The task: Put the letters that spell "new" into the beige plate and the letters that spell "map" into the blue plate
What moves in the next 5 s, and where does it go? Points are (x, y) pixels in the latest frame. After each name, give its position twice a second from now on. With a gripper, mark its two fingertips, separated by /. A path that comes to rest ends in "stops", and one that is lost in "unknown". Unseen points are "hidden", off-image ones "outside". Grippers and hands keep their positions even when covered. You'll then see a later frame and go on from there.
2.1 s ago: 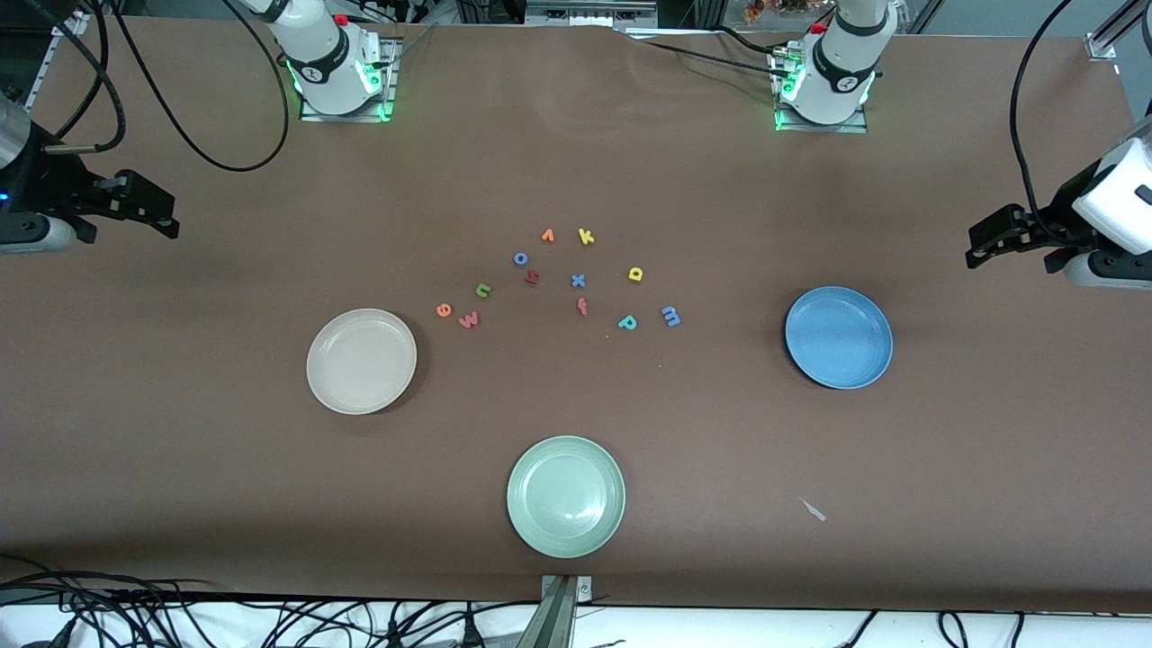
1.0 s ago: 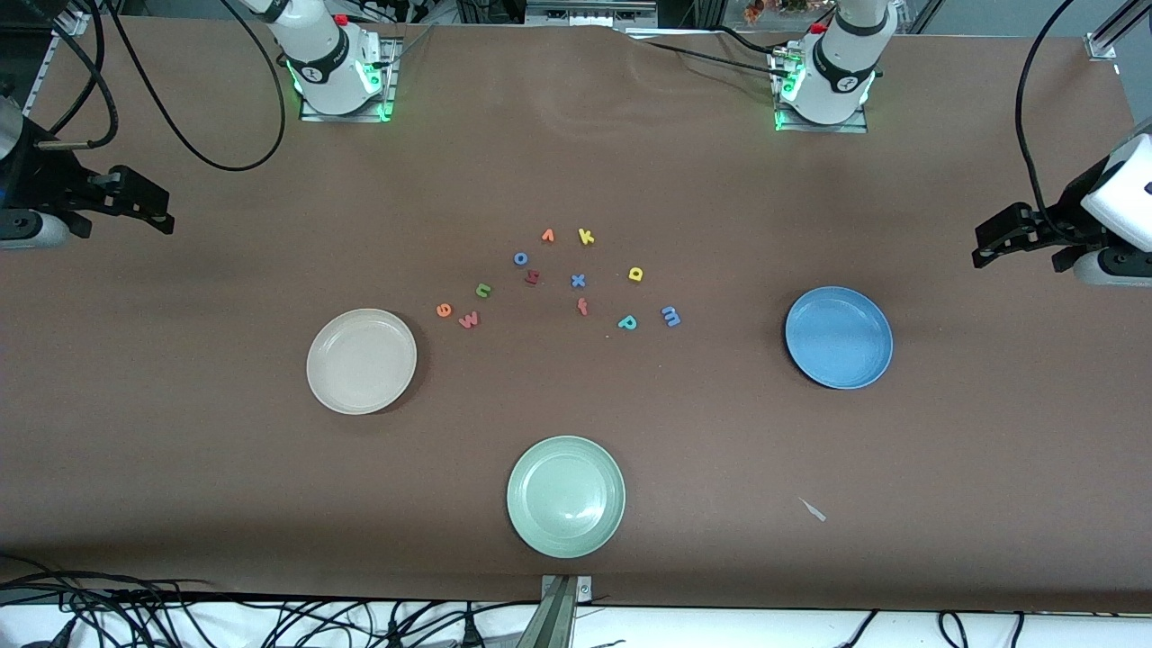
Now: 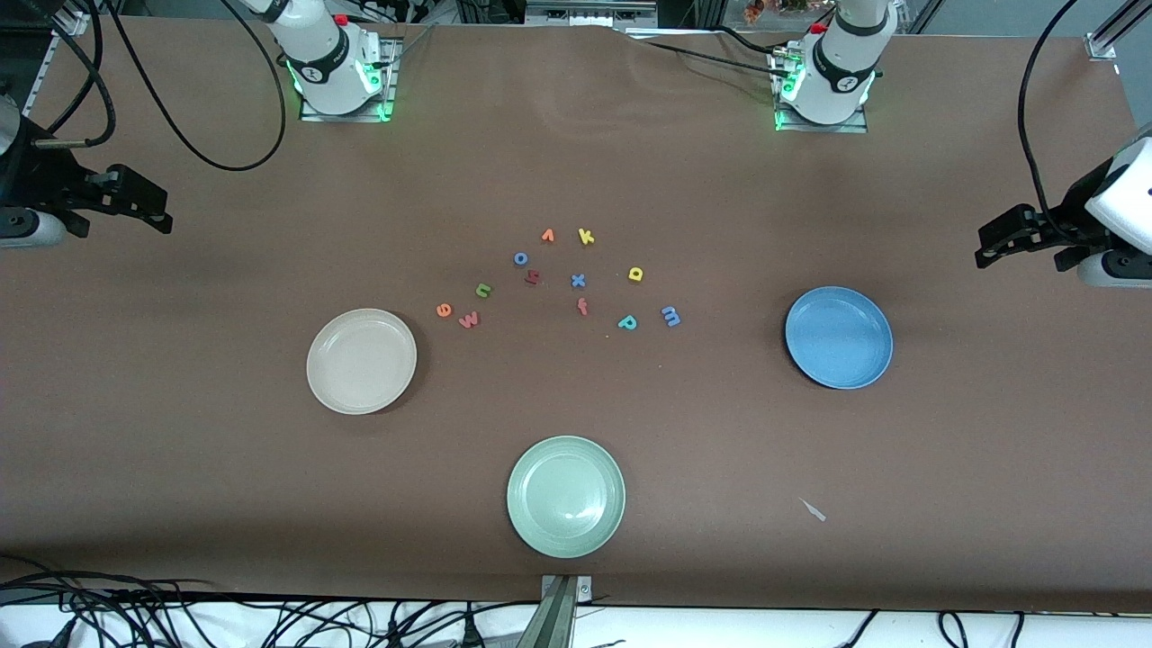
robot's left gripper: (979, 261)/(1053, 264) (978, 260)/(1052, 263) (978, 260)/(1052, 263) (976, 261)/(1049, 264) (975, 262)/(1048, 265) (974, 262)/(1047, 265) (973, 263)/(1046, 266) (915, 279)/(982, 284) (797, 297)/(857, 291) (711, 306)/(760, 290) (662, 317)/(702, 296)
robot's right gripper: (92, 230)/(167, 227) (92, 230)/(167, 226) (91, 230)/(166, 226) (91, 230)/(166, 226) (91, 230)/(166, 226) (91, 230)/(166, 226) (91, 230)/(166, 226) (85, 226)/(161, 222) (108, 227)/(181, 220) (181, 254)/(248, 246) (271, 281)/(334, 279)

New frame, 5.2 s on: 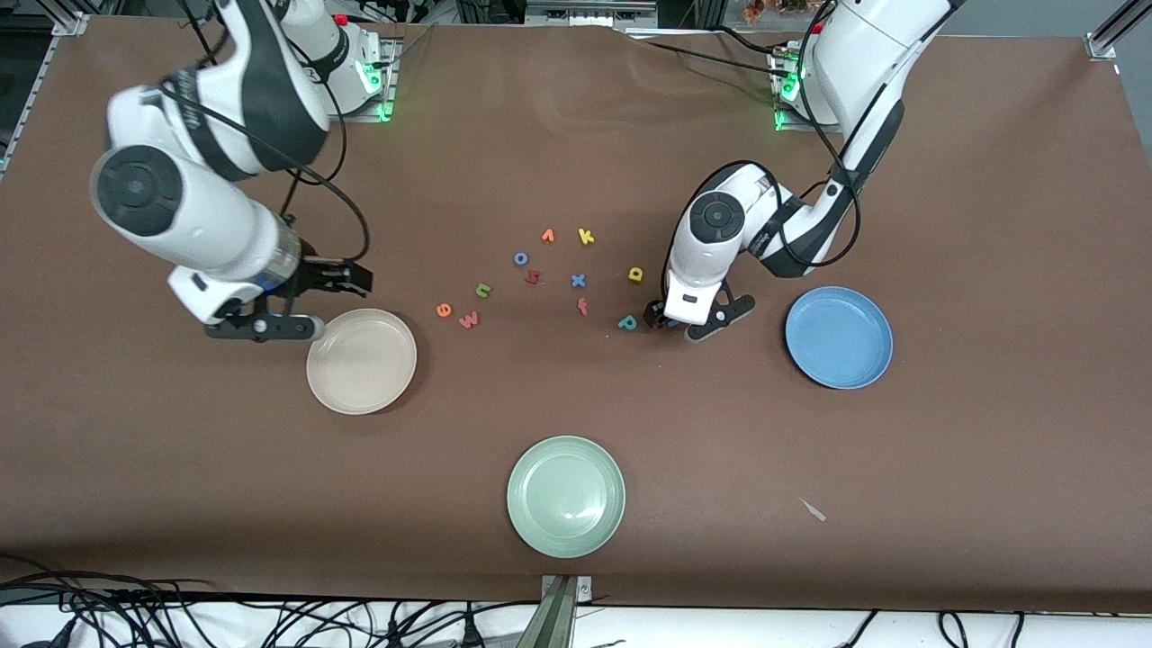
robot's left gripper: (658, 323)/(697, 302) (651, 323)/(680, 307) (656, 320)/(675, 309) (658, 316)/(669, 310) (699, 320)/(713, 315) (801, 328)/(816, 330) (835, 324)/(855, 331) (766, 324)/(816, 327) (674, 311)/(722, 307) (631, 274)/(675, 270) (624, 266)/(658, 261)
robot's right gripper: (301, 290)/(362, 292) (366, 290)/(418, 294) (390, 288)/(436, 292) (407, 300)/(451, 305) (418, 301)/(461, 303) (420, 302)/(460, 302) (425, 307)/(457, 305) (427, 313)/(460, 311) (438, 315)/(454, 313) (433, 313)/(447, 312) (367, 321)/(383, 319)

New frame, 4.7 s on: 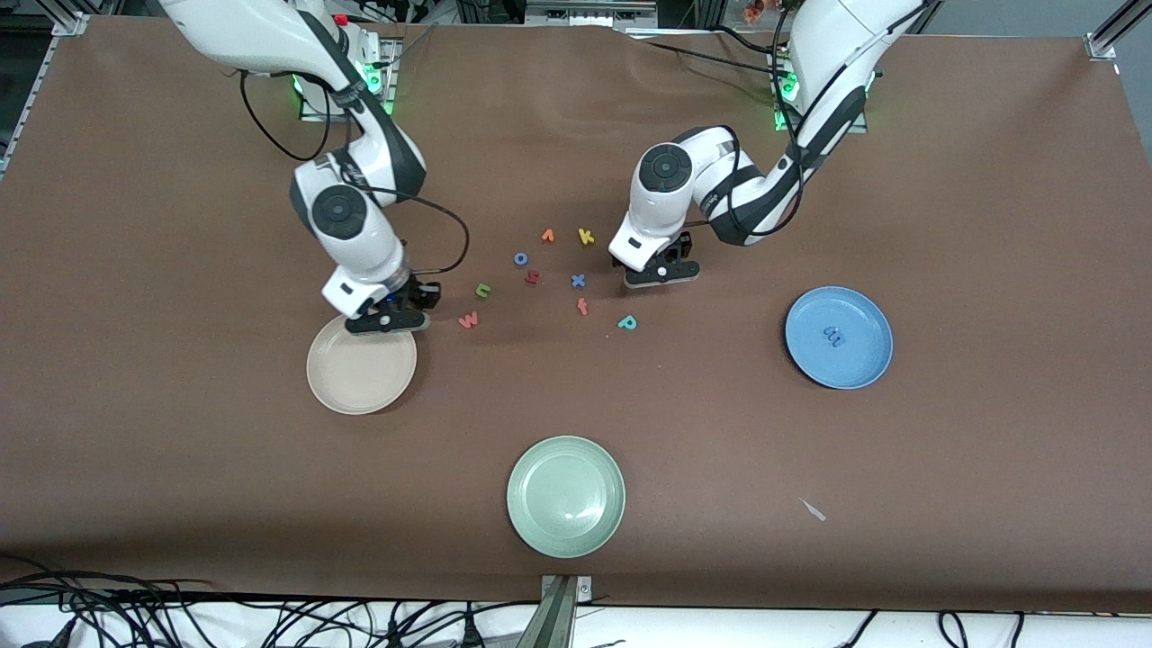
red letter w: (468, 320) (468, 320) (468, 320) (468, 320) (468, 320) (468, 320) (468, 320) (435, 327) (398, 334) stops
robot's left gripper: (628, 268)/(666, 263) (622, 265)/(654, 261) (619, 267)/(646, 263) (624, 272)/(646, 269) (627, 272)/(639, 270) (648, 282)/(661, 279) (725, 304)/(740, 305) (810, 321)/(825, 325) (797, 320)/(836, 328) (694, 335)/(741, 326) (624, 330)/(665, 310)
robot's right gripper: (407, 315)/(422, 314) (343, 326)/(361, 323) (346, 323)/(379, 320) (421, 309)/(453, 310) (458, 312)/(488, 315) (454, 318)/(484, 321) (461, 321)/(481, 323) (458, 325)/(476, 327) (375, 337)/(395, 336) (353, 336)/(387, 334) (411, 313)/(446, 319)

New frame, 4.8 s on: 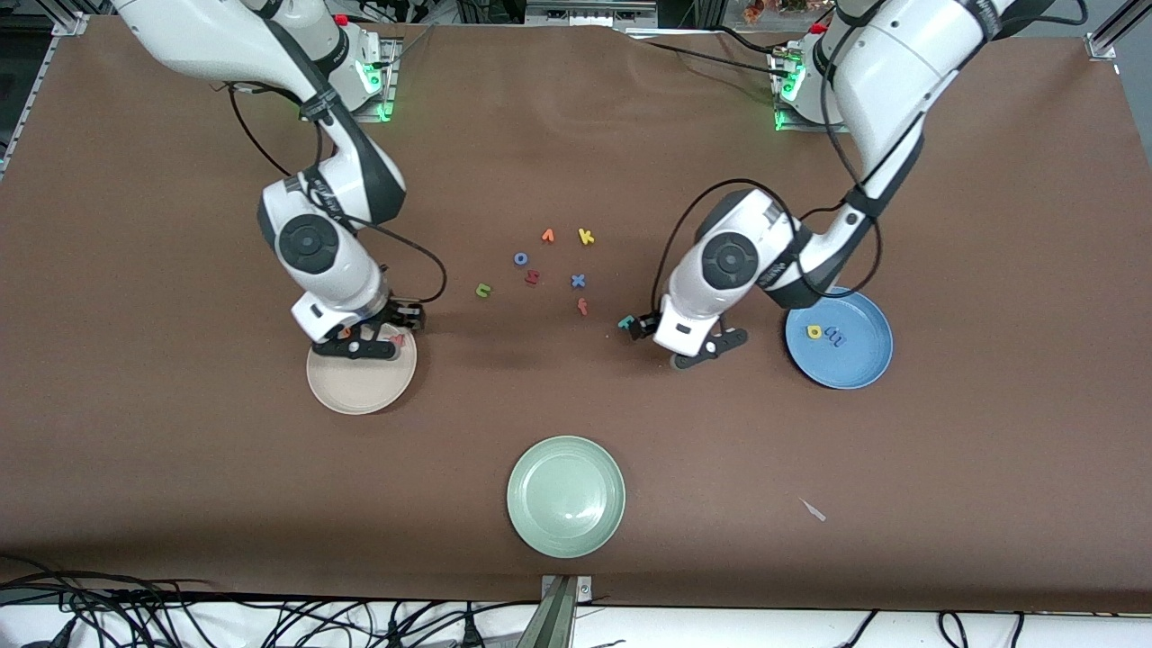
green letter n: (482, 290) hidden hidden hidden hidden hidden hidden (373, 328) stops
teal letter p: (628, 322) hidden hidden hidden hidden hidden hidden hidden (828, 360) stops
robot's left gripper: (643, 332)/(686, 315) (617, 325)/(655, 303) (612, 329)/(643, 309) (617, 328)/(635, 317) (624, 328)/(638, 319) (695, 331)/(711, 326) (806, 329)/(825, 331) (833, 330)/(873, 338) (878, 332)/(934, 336) (923, 323)/(981, 319) (965, 254)/(1035, 249)
robot's right gripper: (376, 327)/(412, 329) (449, 297)/(482, 305) (466, 288)/(498, 297) (470, 288)/(496, 294) (469, 293)/(482, 296) (360, 315)/(375, 316) (346, 320)/(370, 320) (320, 321)/(364, 323) (229, 274)/(290, 277) (148, 248)/(213, 250) (150, 248)/(216, 249)

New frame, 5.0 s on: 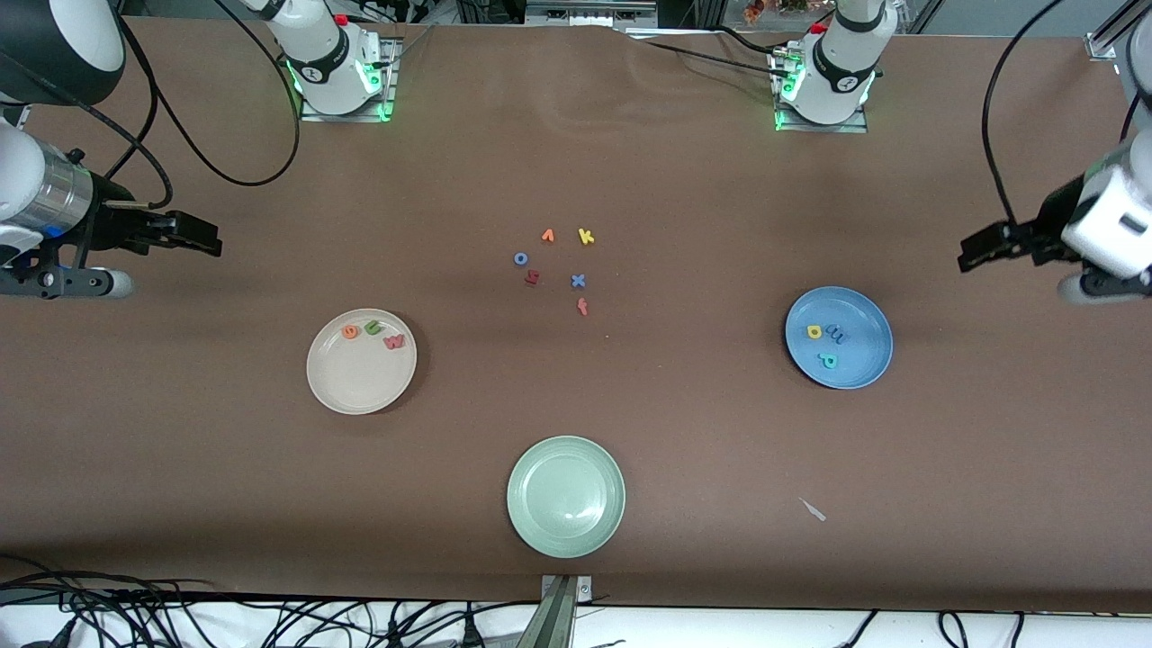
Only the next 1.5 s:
robot's left gripper: (963, 263)/(1031, 257) (965, 238)/(1035, 233) stops
robot's right gripper: (151, 248)/(216, 249) (134, 245)/(201, 248) (124, 242)/(193, 244) (122, 243)/(191, 244)

